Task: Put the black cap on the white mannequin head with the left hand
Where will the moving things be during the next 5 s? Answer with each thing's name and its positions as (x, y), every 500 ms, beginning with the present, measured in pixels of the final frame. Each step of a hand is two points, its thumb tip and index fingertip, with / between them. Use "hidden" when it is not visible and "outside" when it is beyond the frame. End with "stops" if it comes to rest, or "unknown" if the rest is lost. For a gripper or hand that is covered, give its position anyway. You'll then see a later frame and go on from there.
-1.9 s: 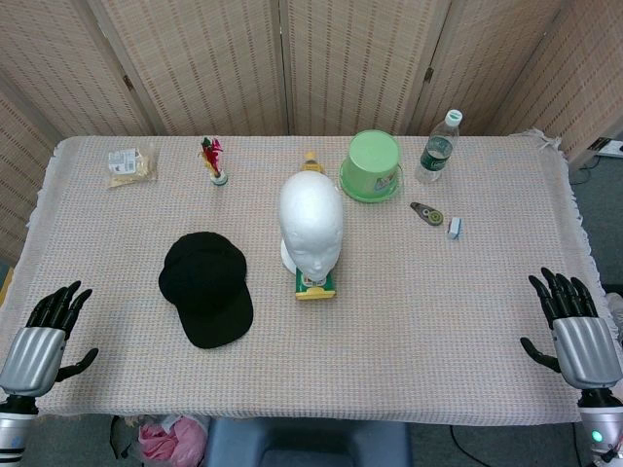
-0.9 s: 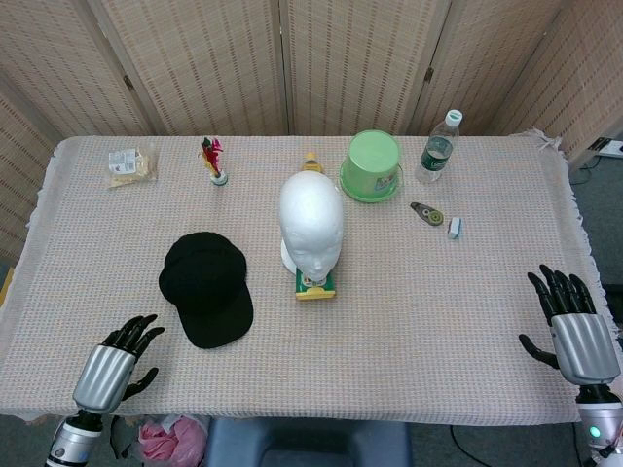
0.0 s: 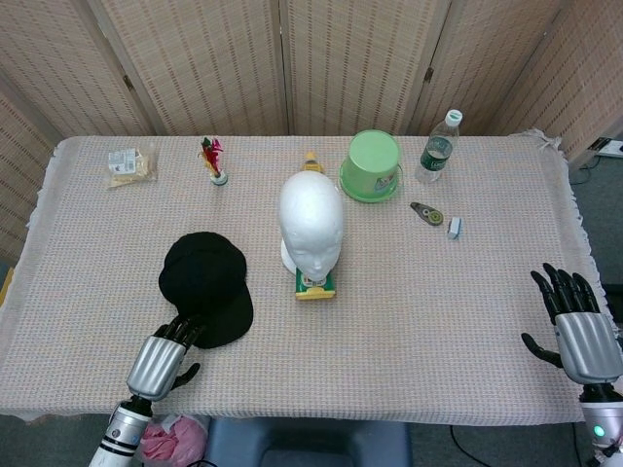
black cap: (206, 288) (206, 288) (206, 288) (206, 287) (204, 284) (203, 283) (203, 283) (203, 283) (203, 283) (200, 277) (190, 266)
left robot hand: (199, 365)/(205, 326) (211, 363)/(220, 324) (218, 357)/(226, 318) (223, 355)/(231, 316) (220, 349)/(226, 314) (216, 347)/(223, 313) (217, 345)/(222, 313) (217, 342)/(221, 314) (216, 336)/(219, 313) (210, 327)/(212, 311) (191, 313)/(190, 302)

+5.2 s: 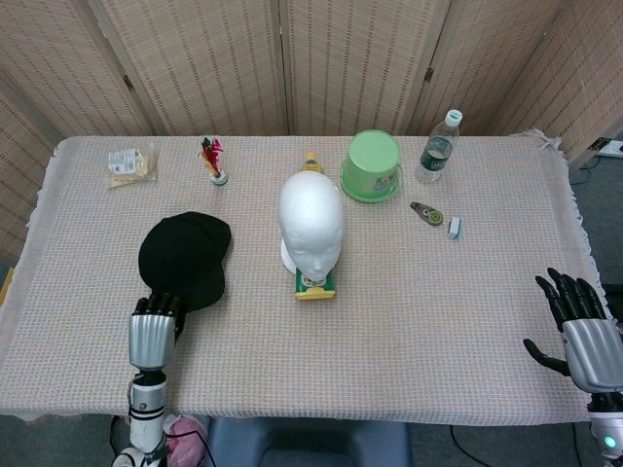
black cap: (185, 261) (176, 253) (168, 251) (166, 251) (159, 244) (148, 226) (150, 202) (168, 167) (194, 130) (232, 125) (278, 133)
left robot hand: (181, 306)/(178, 297) (154, 291)/(150, 283) (142, 283)/(137, 275) (141, 282)/(136, 274) (132, 274)/(126, 265) (119, 254)/(112, 246) (121, 229)/(114, 220) (140, 189)/(135, 179) (166, 146)/(164, 132) (206, 139)/(209, 123) (270, 148)/(277, 132)
right robot hand: (525, 341)/(536, 277) (524, 341)/(535, 277) (524, 341)/(534, 277) (525, 341)/(536, 277) (524, 341)/(535, 277) (524, 340)/(535, 277) (527, 337)/(539, 274) (530, 332)/(543, 269) (532, 328)/(546, 265) stops

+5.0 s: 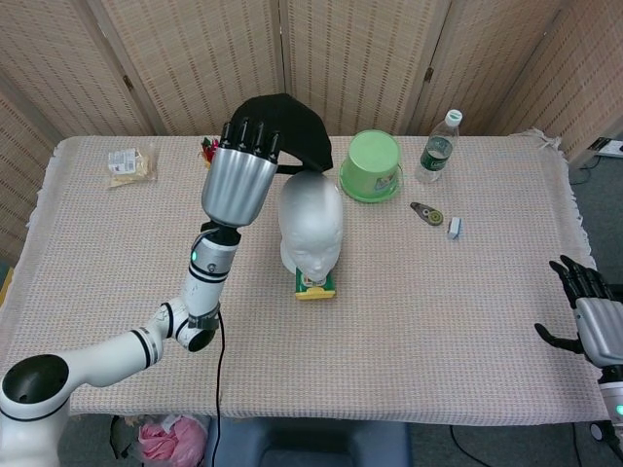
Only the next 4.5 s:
black cap: (278, 133) (292, 151) (299, 172) (304, 196) (308, 211) (312, 219) (312, 223) stops
left robot hand: (270, 148)/(277, 132) (289, 171)/(298, 155) (302, 210)/(312, 195) (313, 248)/(322, 237) (317, 264)/(325, 255) (319, 273)/(327, 260) (309, 282)/(316, 266) (290, 285)/(298, 264) (247, 280)/(258, 240) (177, 264)/(179, 216)

